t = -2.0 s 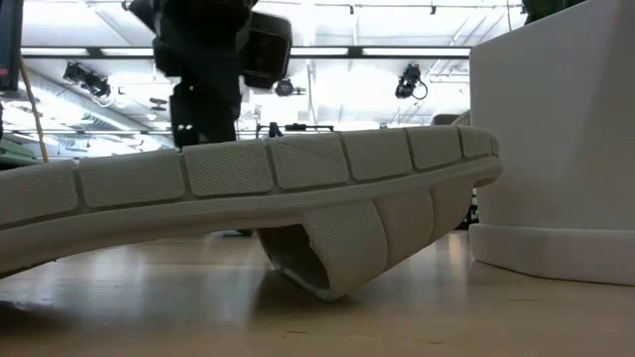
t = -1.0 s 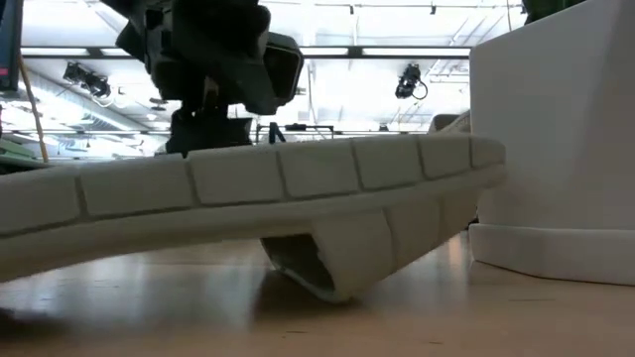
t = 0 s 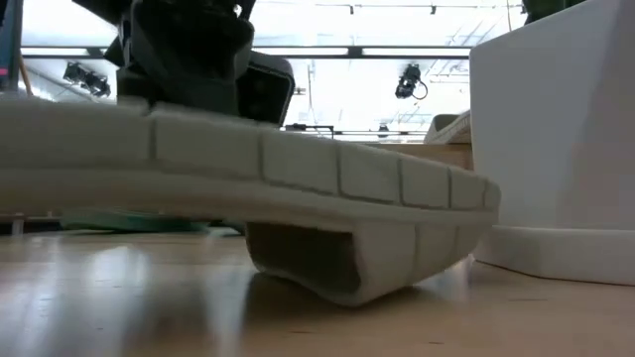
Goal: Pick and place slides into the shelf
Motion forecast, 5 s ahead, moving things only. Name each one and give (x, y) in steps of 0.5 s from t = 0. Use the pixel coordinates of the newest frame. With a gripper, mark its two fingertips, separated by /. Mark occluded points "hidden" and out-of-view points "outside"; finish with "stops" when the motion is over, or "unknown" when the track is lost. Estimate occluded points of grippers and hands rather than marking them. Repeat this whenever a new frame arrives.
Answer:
beige slide sandal: (223, 188) (223, 210) (193, 121) (260, 26) hidden (311, 0) (310, 3) (314, 10) (319, 13) (327, 8) (331, 7)
robot's left gripper: (203, 217)/(215, 143) (241, 190)/(249, 142) (200, 103)/(202, 70) (280, 9)/outside outside outside outside/(301, 3) (301, 6)/(303, 13) (304, 13)/(304, 20) (312, 3)/(312, 10) (317, 4)/(318, 11)
robot's right gripper: outside outside outside outside outside outside outside outside outside outside/(388, 3) outside

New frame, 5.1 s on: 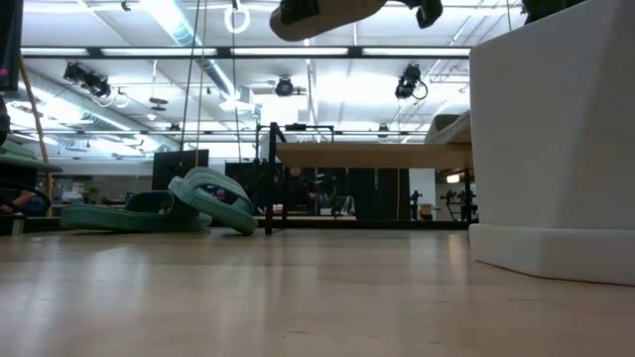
beige slide sandal: (331, 8) (328, 3) (344, 0) (371, 0) (383, 0) (385, 0) hidden (382, 0) hidden hidden (386, 7)
robot's left gripper: (317, 5)/(317, 12) (316, 1)/(317, 12) outside/(322, 5) outside outside outside outside outside outside outside (353, 17)/(355, 9)
robot's right gripper: outside outside outside outside/(429, 1) outside outside outside outside outside outside outside

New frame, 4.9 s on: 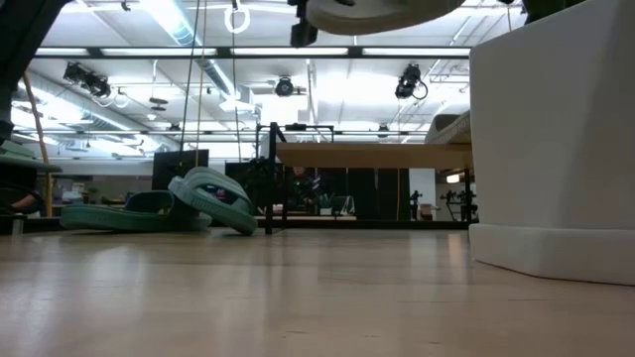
beige slide sandal: (387, 5) (382, 17) (407, 51) (409, 60) (411, 70) (408, 81) (400, 95) (391, 109) (391, 109) (395, 101) (418, 111)
robot's left gripper: (348, 18)/(350, 10) (363, 22)/(366, 16) (386, 50)/(391, 45) (411, 40)/(415, 33) (407, 69)/(409, 63) (378, 86)/(380, 79) (368, 110)/(371, 104) (372, 120)/(375, 114) (381, 102)/(383, 96) (380, 102)/(384, 96) (404, 107)/(408, 101)

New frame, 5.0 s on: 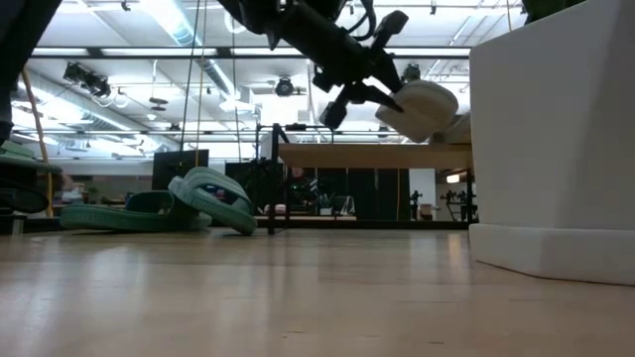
beige slide sandal: (418, 111) (423, 109) (420, 111) (417, 114) (424, 113) (423, 115) (419, 112) (414, 97) (411, 90) (409, 97) (409, 106)
robot's left gripper: (404, 107)/(408, 101) (411, 102)/(415, 95) (405, 108)/(409, 102) (401, 111)/(405, 105) (410, 110)/(414, 104) (409, 114)/(413, 108) (400, 113)/(404, 107) (400, 90)/(403, 84) (392, 102)/(394, 96) (397, 96)/(399, 89) (397, 106)/(399, 100)

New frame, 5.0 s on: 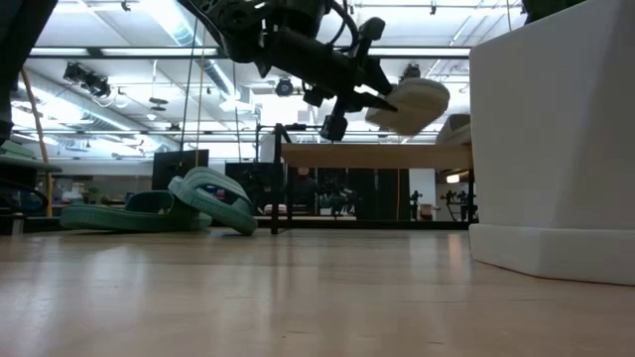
beige slide sandal: (409, 106) (415, 99) (421, 101) (425, 107) (430, 118) stops
robot's left gripper: (397, 106)/(399, 100) (403, 100)/(405, 94) (411, 106)/(413, 99) (412, 111)/(414, 105) (420, 122)/(421, 115) (417, 126)/(419, 120) (415, 132)/(418, 122) (413, 132)/(416, 124) (415, 131)/(418, 120) (413, 136)/(419, 116) (410, 147)/(420, 123)

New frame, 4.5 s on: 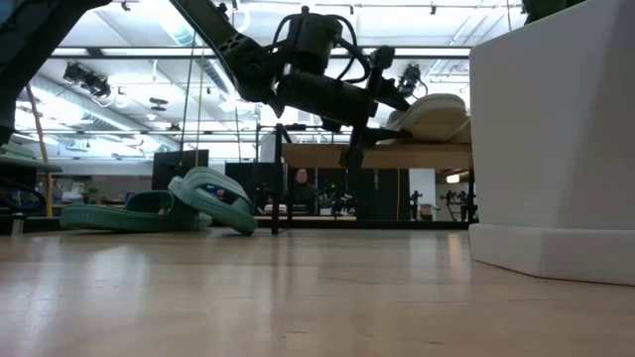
beige slide sandal: (426, 118) (426, 121) (427, 124) (427, 124) (427, 121) (427, 123) (424, 99) (416, 119) (418, 118) (416, 118) (413, 116)
robot's left gripper: (413, 136)/(419, 116) (410, 147)/(420, 123) (409, 146)/(417, 128) (415, 131)/(417, 124) (414, 131)/(416, 123) (414, 132)/(417, 126) (410, 110)/(412, 103) (404, 127)/(407, 120) (408, 124)/(411, 118) (411, 121)/(413, 114) (407, 118)/(410, 111)

